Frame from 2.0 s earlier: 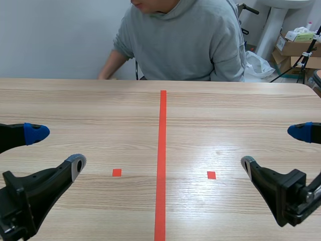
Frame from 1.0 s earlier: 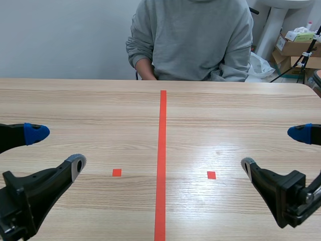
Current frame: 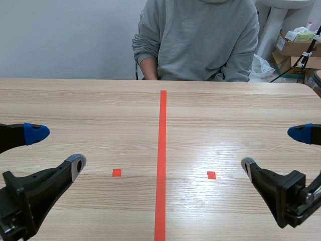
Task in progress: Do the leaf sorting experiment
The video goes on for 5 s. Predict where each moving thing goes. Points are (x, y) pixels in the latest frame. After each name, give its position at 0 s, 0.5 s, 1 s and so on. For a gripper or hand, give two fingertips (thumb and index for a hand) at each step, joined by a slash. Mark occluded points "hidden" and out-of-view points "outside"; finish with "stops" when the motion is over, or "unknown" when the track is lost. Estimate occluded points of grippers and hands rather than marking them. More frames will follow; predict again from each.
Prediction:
white lobed-leaf card with blue brick: hidden (180, 57) (168, 103) (164, 122) (164, 122) (164, 122) (164, 122) (164, 122) (164, 122) (165, 122) (174, 122)
human hand: outside (172, 48)/(176, 54) (157, 87)/(157, 104) outside outside outside outside outside outside outside outside
robot's left gripper: (49, 133)/(80, 154) (49, 133)/(80, 154) (49, 133)/(80, 154) (49, 133)/(80, 154) (49, 133)/(80, 154) (53, 131)/(82, 151) (52, 131)/(81, 150) (52, 131)/(81, 150) (63, 126)/(89, 149) (105, 124)/(123, 144) (151, 112)/(168, 130)

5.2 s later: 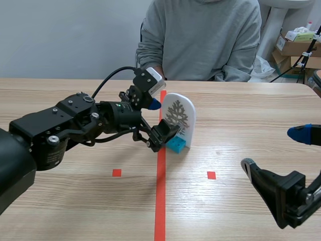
white lobed-leaf card with blue brick: (178, 123) (180, 124) (191, 129) (193, 131) (193, 131) (192, 129) (191, 126) (190, 125) (179, 112) (91, 94) (53, 94)
robot's left gripper: (161, 107)/(179, 124) (152, 100)/(169, 119) (193, 106)/(208, 129) (189, 107)/(201, 132) (189, 107)/(202, 132) (192, 112)/(199, 126) (197, 117)/(197, 118) (197, 117)/(197, 118) (192, 111)/(193, 111) (105, 83)/(105, 83) (25, 87)/(26, 87)

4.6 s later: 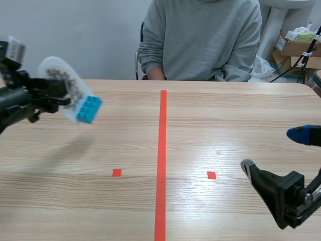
white lobed-leaf card with blue brick: (70, 90) (49, 95) (33, 102) (37, 107) stops
human hand: outside outside outside outside outside outside outside outside outside (156, 113)/(137, 115) (128, 78)/(116, 79)
robot's left gripper: (72, 82)/(73, 82) (24, 85)/(25, 85) (29, 93)/(30, 93) (33, 97)/(35, 98) (17, 94)/(49, 96) outside/(34, 146) (6, 133)/(53, 160) (21, 142)/(70, 179) (20, 143)/(70, 178) (20, 146)/(70, 181) (20, 146)/(70, 182)

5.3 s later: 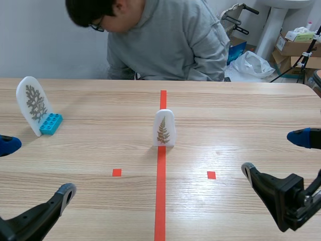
white fern card with red brick: (164, 129) (164, 129) (164, 129) (164, 129) (164, 129) (164, 129) (164, 129) (165, 131) (166, 133) (154, 134) (85, 139)
robot's left gripper: (20, 146)/(70, 182) (20, 147)/(70, 182) (20, 150)/(69, 186) (45, 138)/(80, 171) (115, 125)/(135, 153) (148, 112)/(169, 136) (154, 115)/(175, 138) (168, 122)/(177, 132) (173, 125)/(173, 126) (169, 120)/(169, 120) (86, 137)/(86, 137)

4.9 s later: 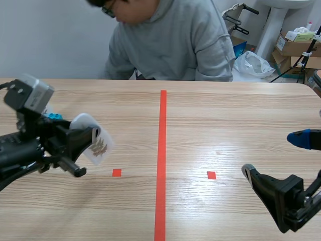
white fern card with red brick: (92, 139) (54, 140) (24, 139) (28, 129) (30, 132) stops
white ginkgo card with yellow brick: hidden hidden hidden hidden hidden (175, 63) (170, 95) (164, 128) (163, 134) stops
human hand: outside outside outside outside outside (174, 58)/(165, 69) (179, 90)/(149, 97) (184, 123)/(134, 124) outside outside outside
robot's left gripper: (98, 127)/(99, 127) (26, 137)/(27, 137) (25, 128)/(25, 128) (27, 118)/(28, 118) (26, 122)/(31, 121) (16, 124)/(41, 122) outside/(32, 159) (16, 153)/(50, 182) (19, 160)/(53, 195) stops
robot's right gripper: (242, 164)/(288, 136) (243, 166)/(288, 138) (243, 166)/(288, 139) (243, 166)/(288, 139) (243, 167)/(288, 139) (243, 167)/(288, 139) (243, 166)/(288, 139) (243, 167)/(288, 139) (243, 167)/(288, 139) (245, 172)/(290, 140) (245, 172)/(290, 140)

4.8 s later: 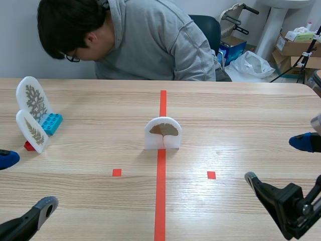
white ginkgo card with yellow brick: (163, 134) (163, 134) (163, 134) (163, 134) (163, 134) (162, 136) (161, 139) (179, 137) (263, 114) (267, 114) (255, 118)
robot's left gripper: (19, 160)/(52, 195) (19, 158)/(53, 192) (19, 162)/(52, 196) (18, 163)/(53, 196) (17, 164)/(54, 193) (17, 164)/(54, 193) (17, 164)/(54, 193) (17, 164)/(54, 193) (17, 162)/(54, 190) (18, 154)/(55, 181) (18, 160)/(55, 187)
robot's right gripper: (245, 172)/(290, 140) (246, 174)/(290, 143) (243, 149)/(282, 115) (192, 142)/(216, 114) (150, 149)/(169, 120) (144, 146)/(158, 125) (153, 137)/(154, 134) (169, 133)/(170, 131) (279, 103)/(281, 103) (279, 101)/(282, 101) (255, 108)/(257, 108)

